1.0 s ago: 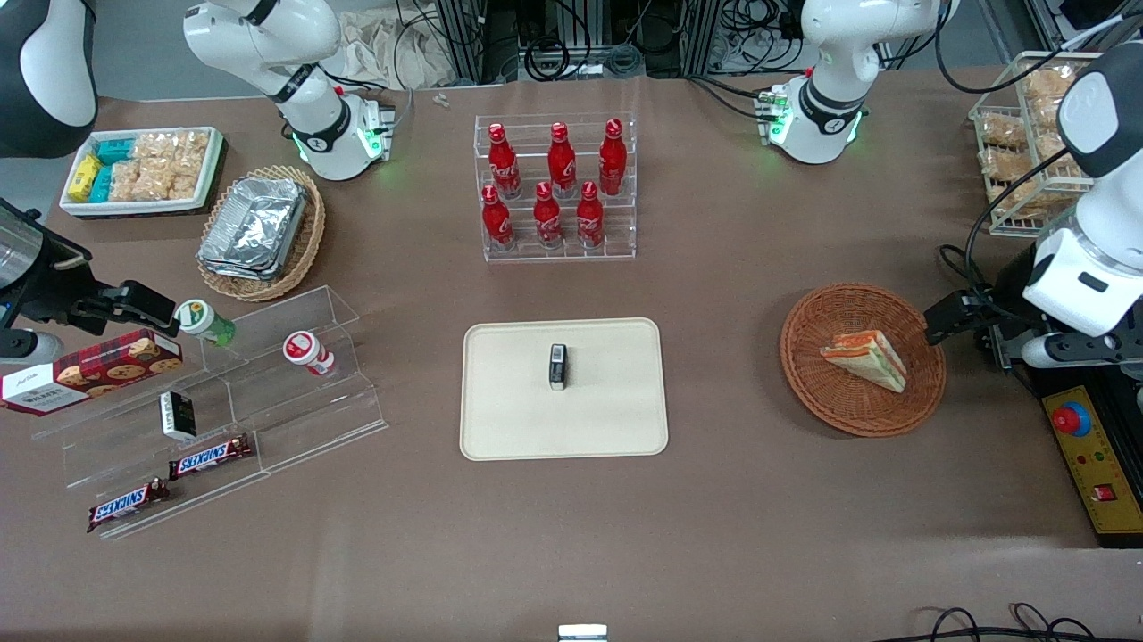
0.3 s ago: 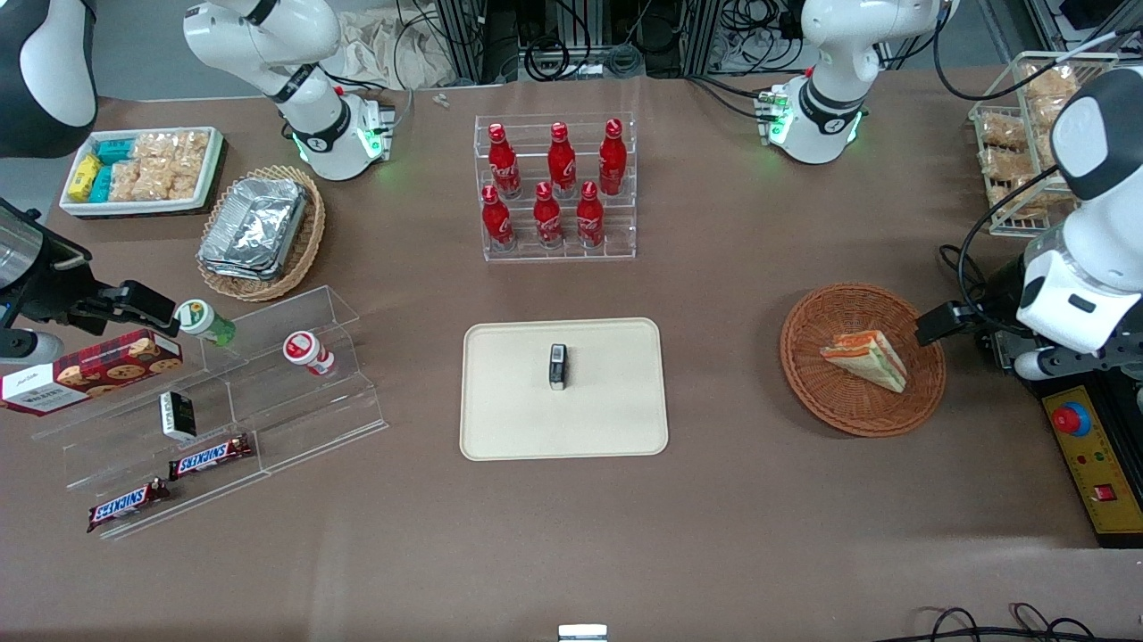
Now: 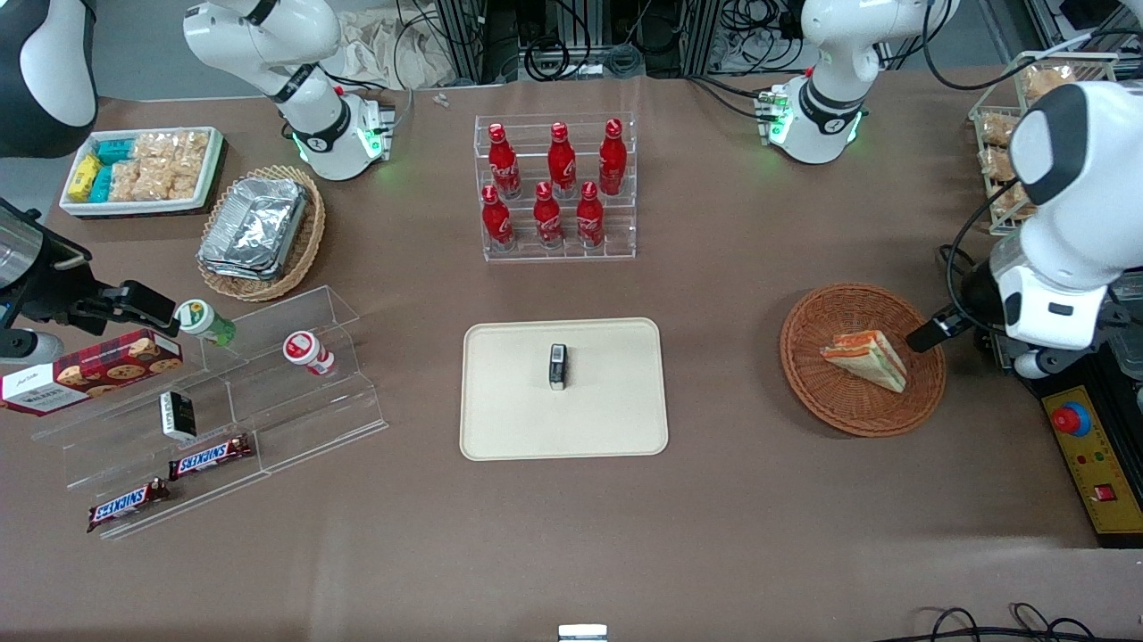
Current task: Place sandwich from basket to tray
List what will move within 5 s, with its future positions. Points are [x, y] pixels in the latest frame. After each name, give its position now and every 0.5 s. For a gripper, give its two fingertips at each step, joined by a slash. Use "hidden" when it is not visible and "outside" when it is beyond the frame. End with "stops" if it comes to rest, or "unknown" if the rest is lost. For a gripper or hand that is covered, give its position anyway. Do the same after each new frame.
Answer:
wrapped triangular sandwich: [868, 358] [868, 358] [868, 358] [868, 358] [868, 358] [868, 358] [879, 356] [897, 352] [856, 357] [705, 379] [634, 393]
gripper: [913, 348]/[959, 315] [894, 348]/[915, 300] [898, 358]/[907, 310] [887, 361]/[894, 314] [873, 361]/[880, 317] [864, 356]/[870, 327] [871, 354]/[875, 337] [912, 339]/[917, 328] [834, 339]/[844, 330] [677, 362]/[689, 359] [634, 381]/[644, 378]

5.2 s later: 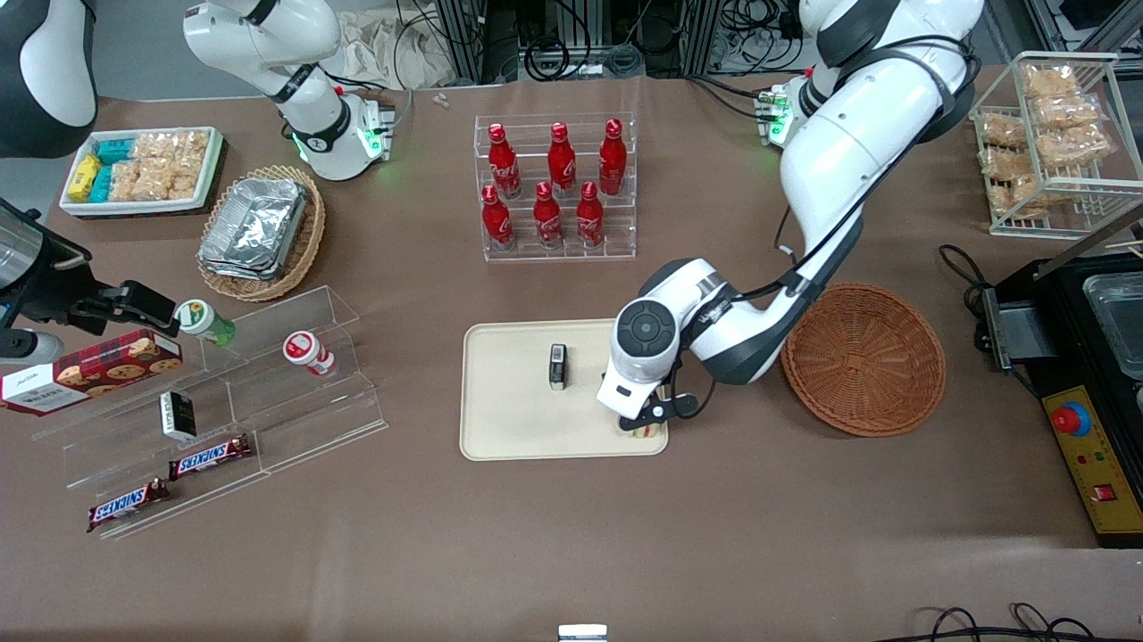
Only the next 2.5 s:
gripper: [636, 383]/[645, 380] [628, 382]/[637, 378] [615, 388]/[653, 373] [705, 398]/[758, 370] [823, 369]/[885, 347] [891, 321]/[955, 309]

